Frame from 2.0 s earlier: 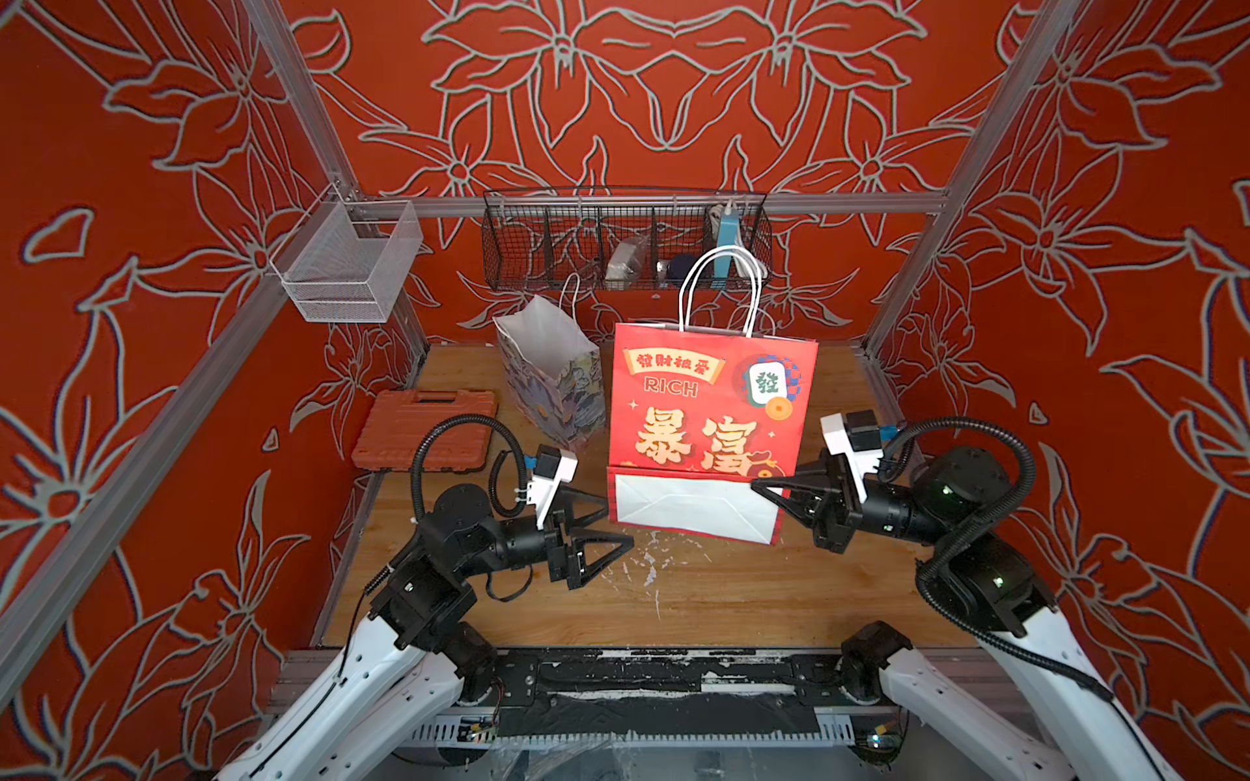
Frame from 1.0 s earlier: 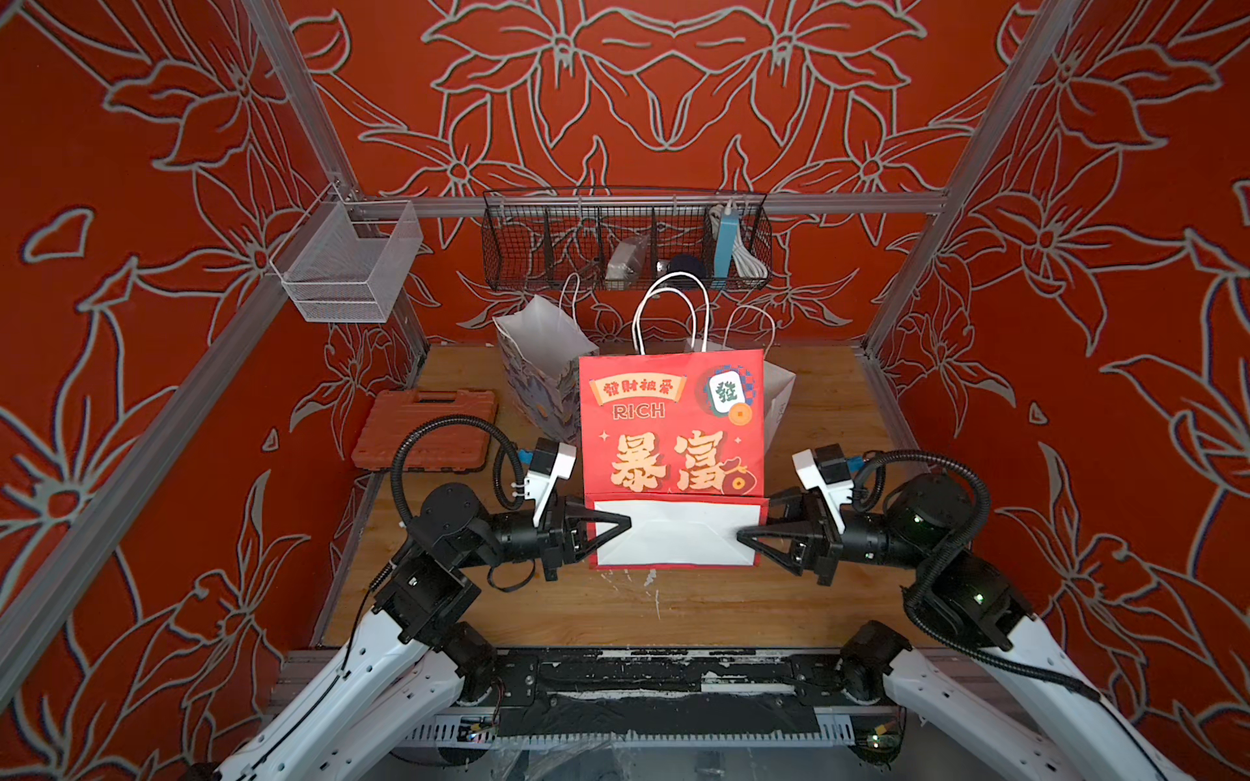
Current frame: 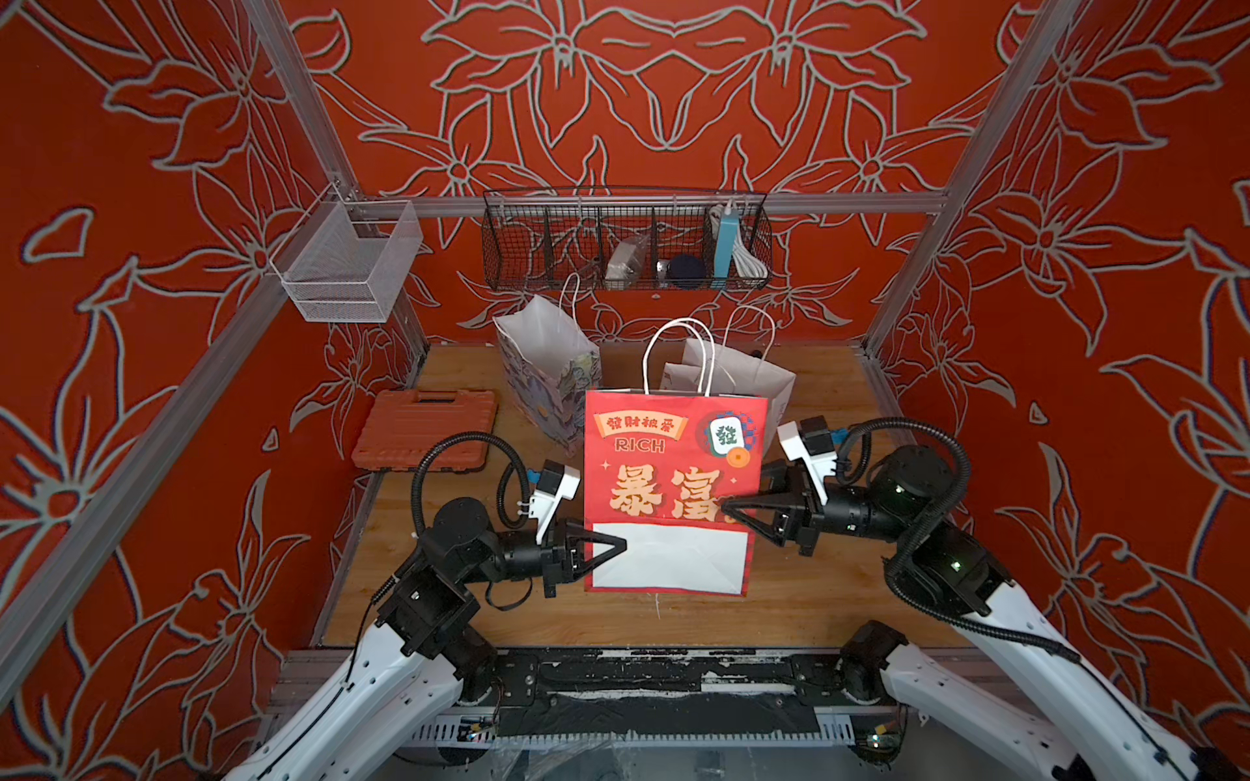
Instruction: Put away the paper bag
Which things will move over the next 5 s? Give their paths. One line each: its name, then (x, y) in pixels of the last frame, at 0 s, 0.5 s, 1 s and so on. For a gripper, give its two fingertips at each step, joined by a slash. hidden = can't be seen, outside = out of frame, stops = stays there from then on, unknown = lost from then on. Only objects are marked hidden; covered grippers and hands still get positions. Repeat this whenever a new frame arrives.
red paper bag with gold characters: (674, 488) (672, 503) (668, 517) (658, 500) (642, 492) (630, 479) (643, 480) (658, 481) (668, 488) (666, 505) (665, 523)
robot's left gripper: (626, 544)/(626, 545) (624, 554)/(624, 555) (621, 561)/(622, 562) (612, 543)/(612, 545) (620, 534)/(620, 535) (613, 503)/(613, 504) (618, 512)/(618, 512) (625, 527)/(627, 533) (615, 520)/(617, 525) (613, 486)/(618, 496) (598, 446)/(600, 449)
robot's right gripper: (723, 507)/(722, 485) (729, 483)/(730, 471) (729, 469)/(729, 468) (757, 550)/(758, 487) (715, 531)/(715, 490) (738, 552)/(740, 529) (696, 513)/(696, 502) (700, 500)/(700, 500) (709, 515)/(709, 514) (715, 539)/(715, 538) (714, 552)/(713, 551)

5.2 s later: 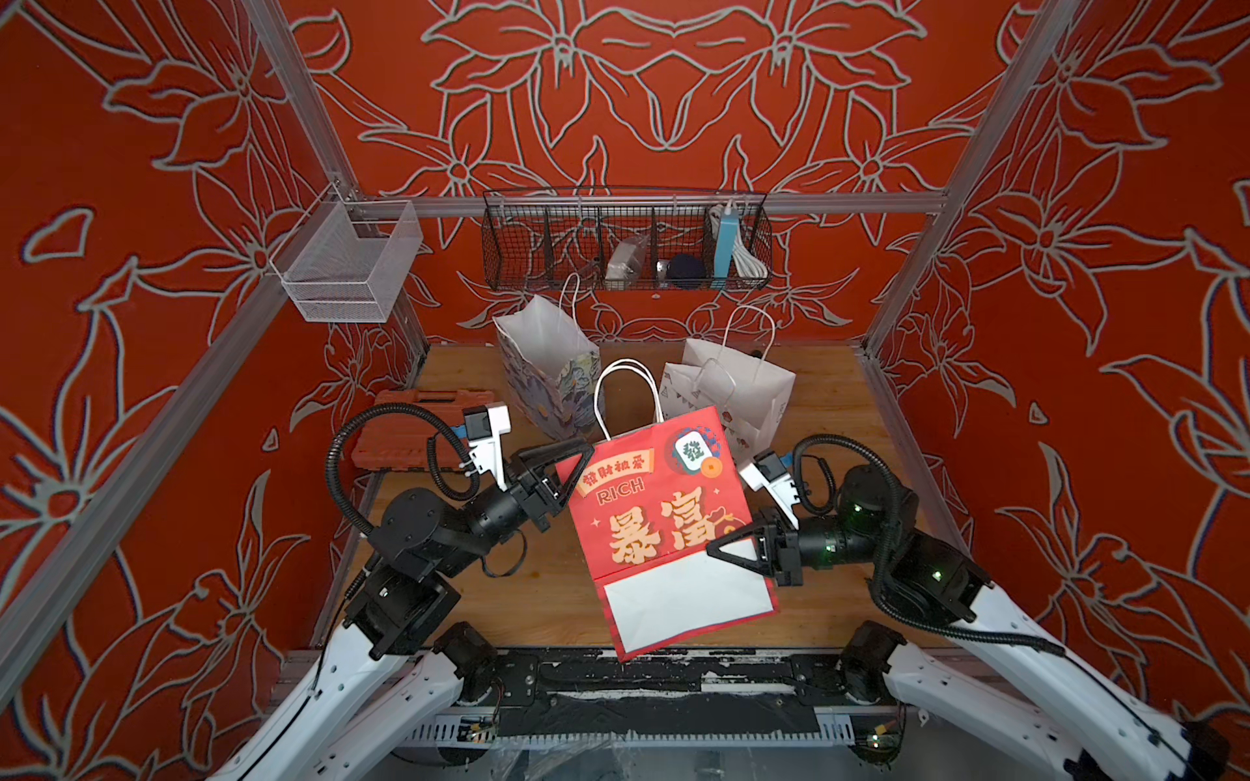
red paper bag with gold characters: (664, 531) (606, 525) (541, 515) (549, 535) (559, 549) stops
robot's left gripper: (582, 439)/(590, 445) (448, 439)/(503, 431) (440, 477)/(492, 464) (473, 493)/(520, 481) (514, 490)/(559, 482) (530, 494)/(576, 487) (531, 494)/(577, 489) (548, 488)/(592, 487) (580, 474)/(622, 481) stops
robot's right gripper: (708, 550)/(708, 549) (628, 553)/(629, 553) (551, 530)/(552, 530) (578, 557)/(606, 556) (611, 531)/(644, 522) (612, 554)/(645, 546) (582, 526)/(612, 520) (631, 510)/(661, 496) (750, 468)/(788, 453) (716, 409)/(746, 388) (709, 396)/(715, 392)

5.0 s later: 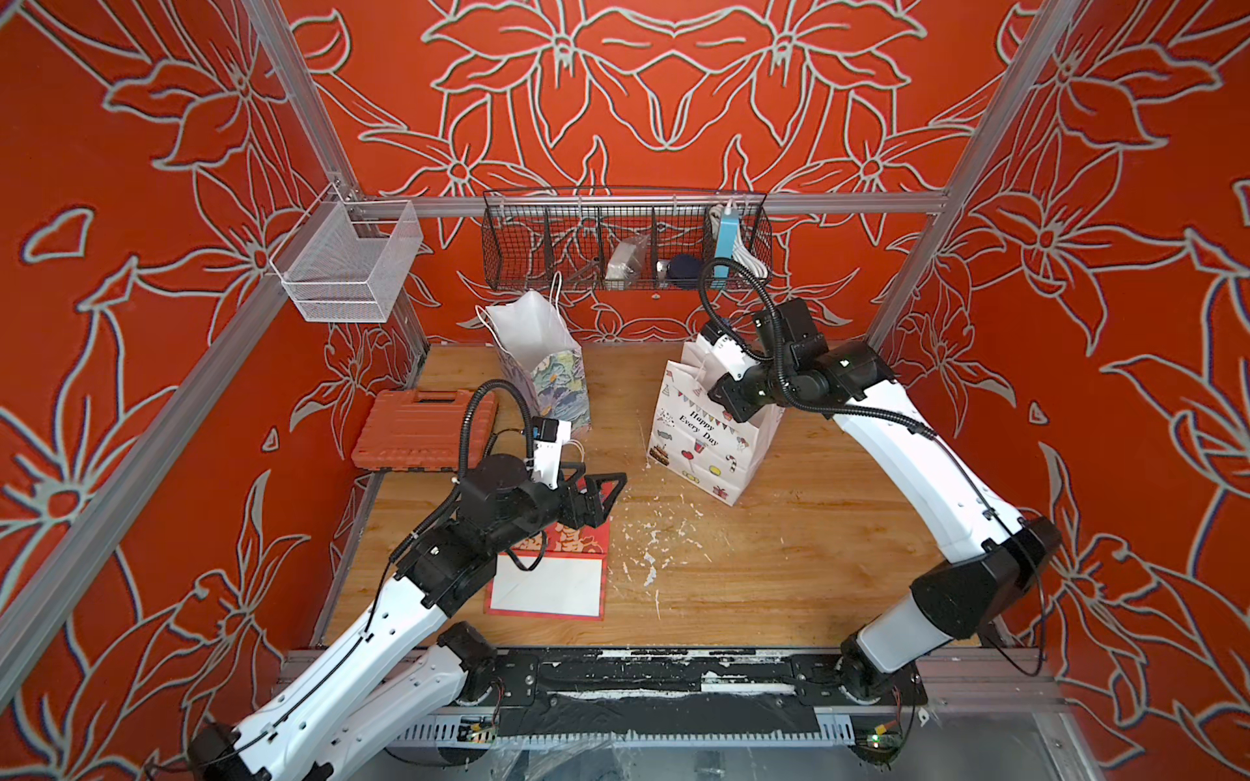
white Happy Every Day paper bag: (715, 418) (728, 463) (740, 508) (747, 507) (748, 506) (726, 496) (715, 495) (712, 500) (709, 505) stops
robot's left gripper: (586, 466)/(624, 478) (594, 483)/(629, 506) (655, 486)/(672, 525) (692, 505)/(700, 542) (704, 494)/(708, 506) (677, 483)/(677, 484) (665, 481)/(665, 482) (666, 478)/(667, 479) (667, 476)/(667, 478) (660, 480)/(660, 481) (653, 482)/(654, 483)
robot's right gripper: (709, 396)/(715, 392) (734, 432)/(735, 431) (754, 487)/(766, 463) (819, 493)/(850, 464) (818, 509)/(850, 498) (785, 527)/(816, 519) (742, 525)/(769, 514) (723, 526)/(743, 511) (730, 515)/(745, 496) (752, 505)/(779, 471) (749, 505)/(784, 459)

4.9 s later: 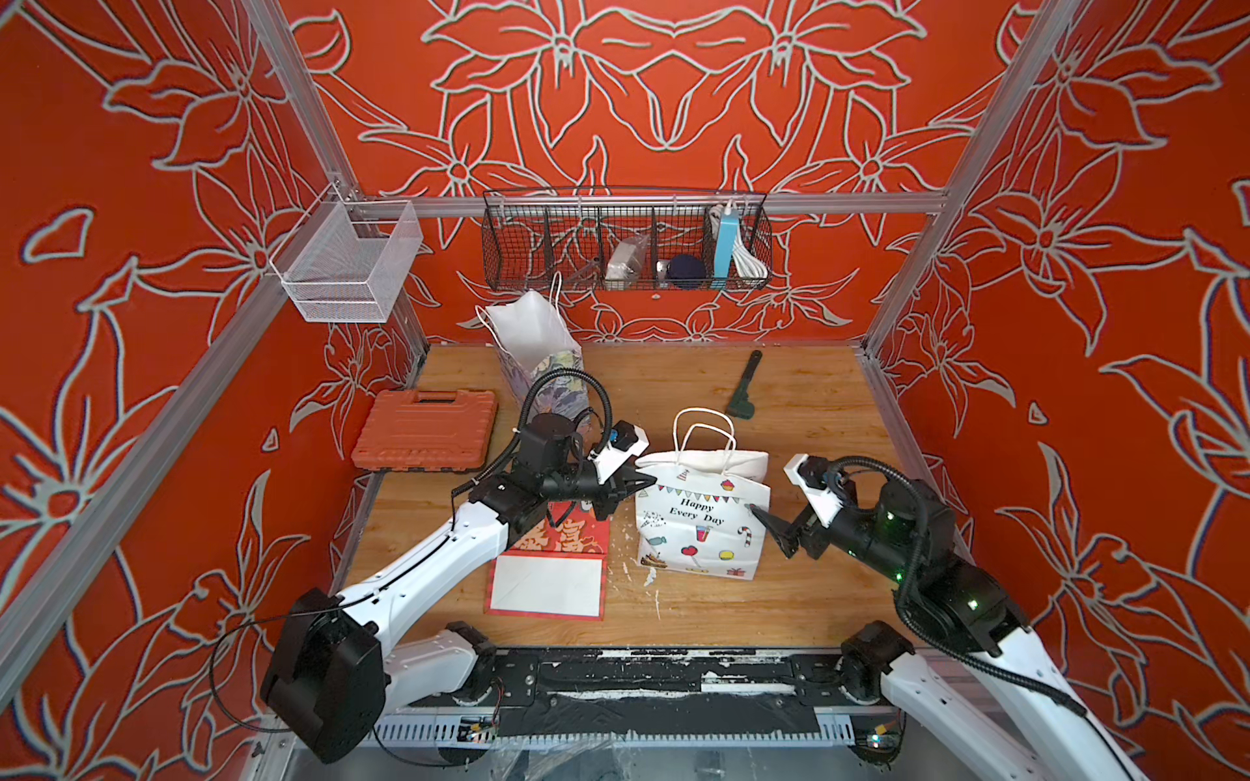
white Happy Every Day paper bag: (703, 512) (704, 512) (705, 513) (703, 511) (701, 508) (698, 516) (695, 524) (696, 529) (704, 529) (708, 490) (710, 478)
robot's left gripper: (654, 480)/(654, 481) (653, 485)/(654, 486) (653, 490)/(654, 492) (655, 488)/(656, 489) (636, 461)/(657, 503) (644, 466)/(649, 526) (650, 493)/(650, 495) (643, 499)/(643, 500) (651, 489)/(651, 490) (644, 430)/(652, 466) (634, 422)/(643, 457)
robot's right gripper: (752, 508)/(789, 465) (738, 500)/(763, 449) (732, 496)/(744, 458) (737, 492)/(743, 472) (746, 482)/(746, 481) (755, 500)/(755, 499) (745, 496)/(745, 495) (765, 542)/(774, 493) (750, 497)/(752, 479) (751, 446)/(751, 445) (751, 436)/(751, 435)

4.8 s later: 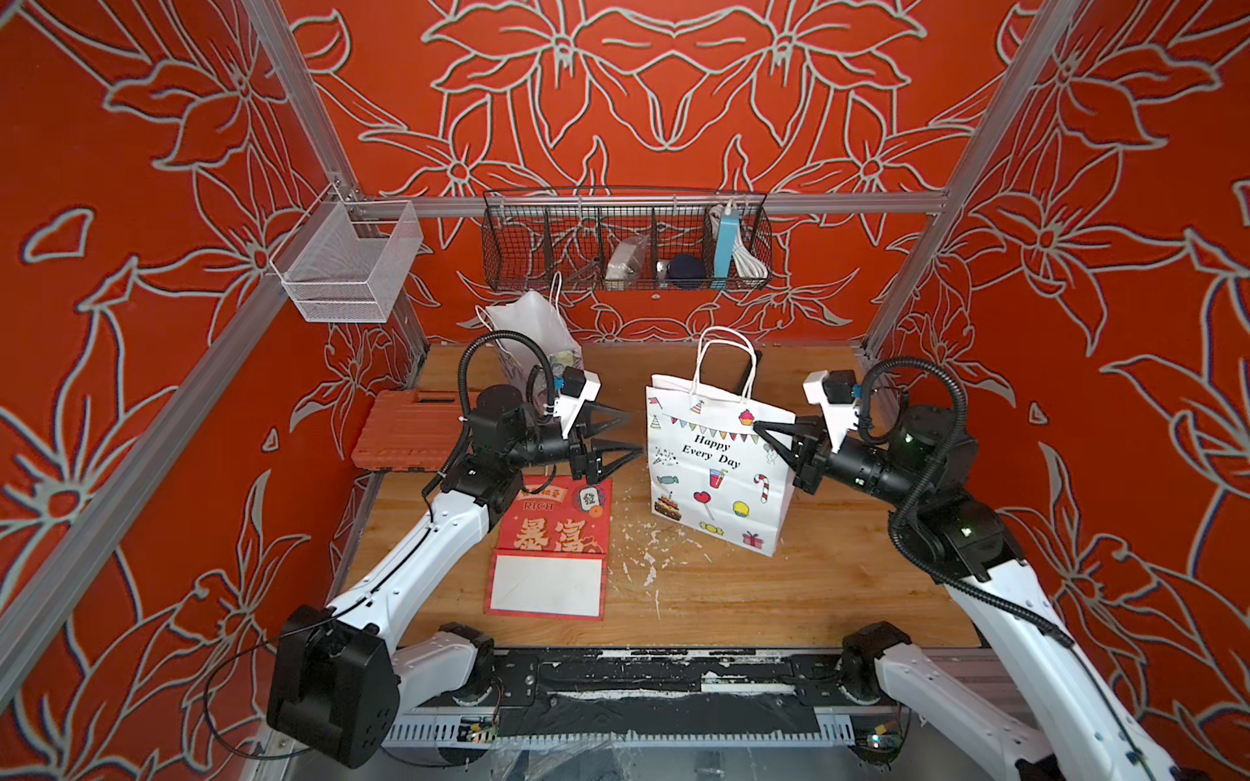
white Happy Every Day paper bag: (717, 461) (703, 498) (704, 519) (711, 533) (711, 527) (708, 520) (705, 517) (707, 519) (703, 514) (699, 507) (695, 498)
robot's left gripper: (629, 418)/(641, 451) (656, 445)/(658, 480) (651, 475)/(651, 476) (644, 464)/(645, 490) (646, 457)/(646, 489) (648, 503)/(648, 505) (643, 521)/(642, 532) (642, 521)/(644, 543) (639, 519)/(642, 551) (652, 492)/(652, 493) (647, 486)/(648, 487)
robot's right gripper: (755, 426)/(756, 425) (743, 453)/(743, 452) (748, 465)/(748, 464) (755, 484)/(755, 483) (755, 487)/(755, 486) (755, 465)/(755, 464) (757, 458)/(757, 457) (757, 451)/(757, 450) (756, 449)/(757, 448) (741, 443)/(741, 442) (756, 491)/(760, 462)

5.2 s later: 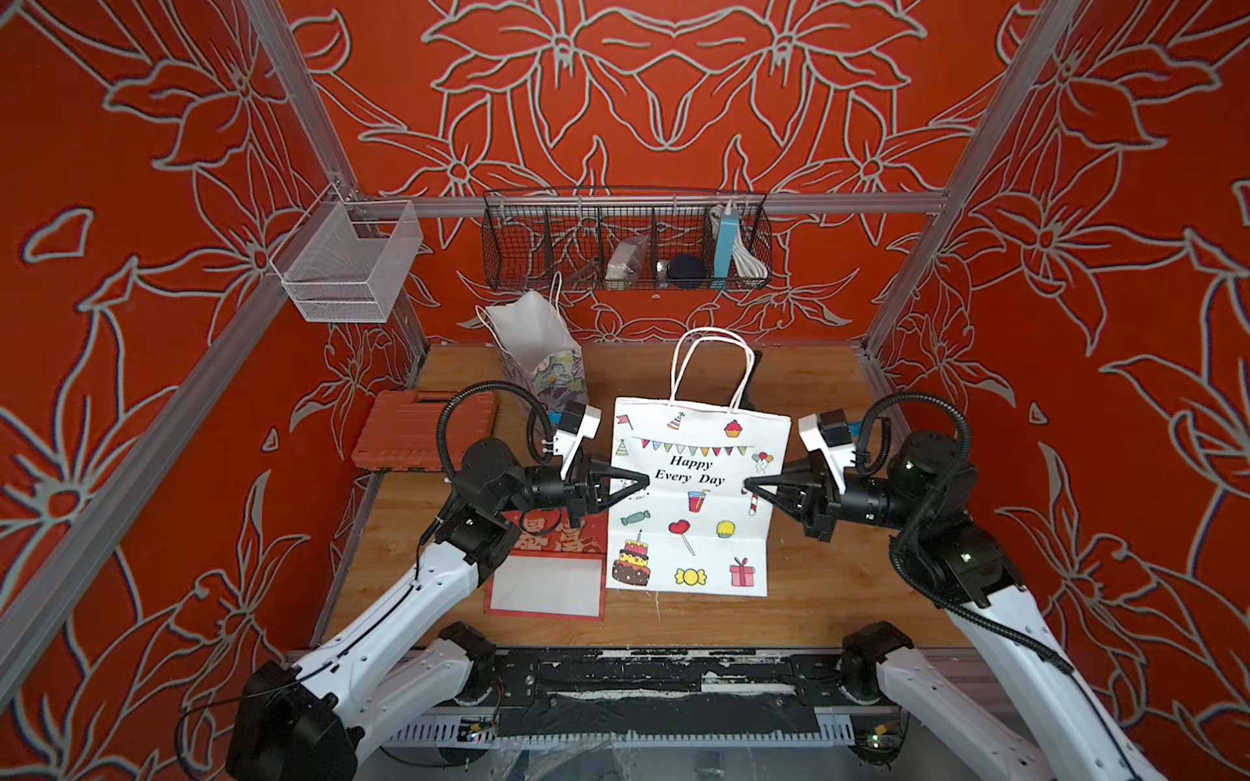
white Happy Every Day paper bag: (693, 494) (695, 485) (693, 480) (693, 473) (666, 441) (680, 451) (693, 451) (713, 445) (723, 437) (719, 457) (711, 467)
robot's left gripper: (647, 479)/(647, 480) (647, 468)/(647, 469) (646, 464)/(646, 465) (642, 460)/(642, 461) (624, 443)/(624, 444) (634, 453)/(634, 454) (644, 469)/(644, 470) (592, 427)/(622, 449) (607, 468)/(635, 506) (650, 477)/(654, 504) (650, 494)/(650, 496)
robot's right gripper: (746, 484)/(746, 482) (750, 511)/(751, 486) (751, 522)/(752, 490) (752, 521)/(752, 502) (782, 531)/(808, 487) (749, 527)/(762, 476) (738, 507)/(740, 473) (746, 488)/(747, 486) (750, 479)/(751, 478) (751, 507)/(751, 505) (747, 511)/(747, 499)

